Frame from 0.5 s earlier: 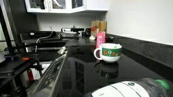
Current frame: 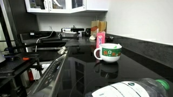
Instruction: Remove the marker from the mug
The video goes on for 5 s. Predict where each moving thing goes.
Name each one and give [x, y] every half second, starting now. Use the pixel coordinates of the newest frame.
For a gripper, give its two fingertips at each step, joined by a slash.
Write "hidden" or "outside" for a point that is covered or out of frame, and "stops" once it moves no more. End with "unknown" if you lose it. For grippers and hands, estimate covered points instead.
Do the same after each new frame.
green and white marker: [111, 51] [111, 51] [111, 51] [111, 51] [111, 51] [111, 51] [112, 51] [112, 47] [105, 34] [91, 33] [85, 43]
gripper: [40, 6]/[43, 9] [47, 3]/[51, 7] [70, 12]/[71, 15] [96, 27]/[94, 27] [109, 42]/[106, 39] [110, 51]/[109, 48] [111, 54]/[110, 51] [114, 51]/[113, 50] [104, 34]/[104, 34] [90, 31]/[89, 31] [85, 47]/[84, 46]

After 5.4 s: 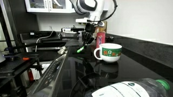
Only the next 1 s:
green and white marker: [84, 48] [84, 50] [84, 51]
gripper: [85, 49]/[83, 48] [85, 51]/[83, 49] [93, 42]/[87, 40]

